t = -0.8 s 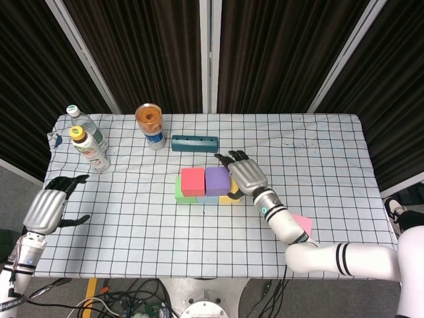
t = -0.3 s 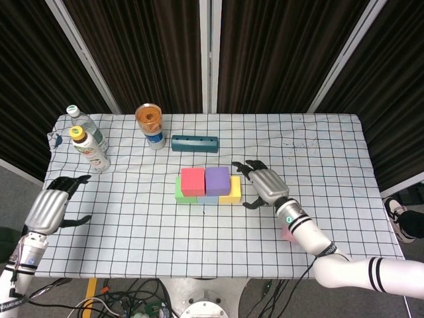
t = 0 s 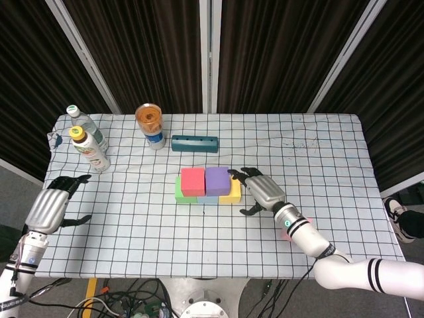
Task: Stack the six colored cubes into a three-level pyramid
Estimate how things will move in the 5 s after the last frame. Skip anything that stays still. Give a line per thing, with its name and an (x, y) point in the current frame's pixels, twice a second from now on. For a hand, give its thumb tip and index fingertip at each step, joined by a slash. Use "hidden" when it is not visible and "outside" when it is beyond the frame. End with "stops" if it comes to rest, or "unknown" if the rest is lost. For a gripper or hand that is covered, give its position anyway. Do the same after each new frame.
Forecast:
pink cube: (296, 229) (296, 229) (296, 229) (296, 229) (296, 229) (296, 229) (296, 229) (296, 228) (287, 209) (239, 186) (211, 174)
right robot hand: (240, 211)/(228, 171) (237, 213)/(224, 173) (238, 213)/(225, 173) (242, 211)/(230, 170) (236, 212)/(223, 172) (280, 223)/(270, 179) (305, 244)/(304, 197) (297, 240)/(295, 200) (289, 222)/(281, 180) (242, 198)/(226, 156) (214, 185)/(196, 144)

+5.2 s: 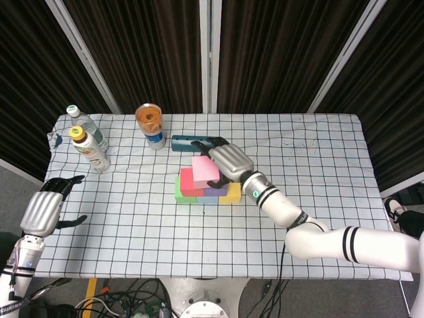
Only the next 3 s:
left robot hand: (87, 216)/(84, 176) (85, 218)/(83, 178) (85, 218)/(82, 178) (85, 218)/(82, 178) (84, 217)/(81, 178) (83, 218)/(80, 178) (68, 215)/(61, 175)
right robot hand: (207, 183)/(191, 143) (204, 185)/(189, 145) (202, 184)/(188, 144) (202, 184)/(188, 143) (203, 185)/(189, 144) (204, 185)/(190, 145) (219, 184)/(207, 141)

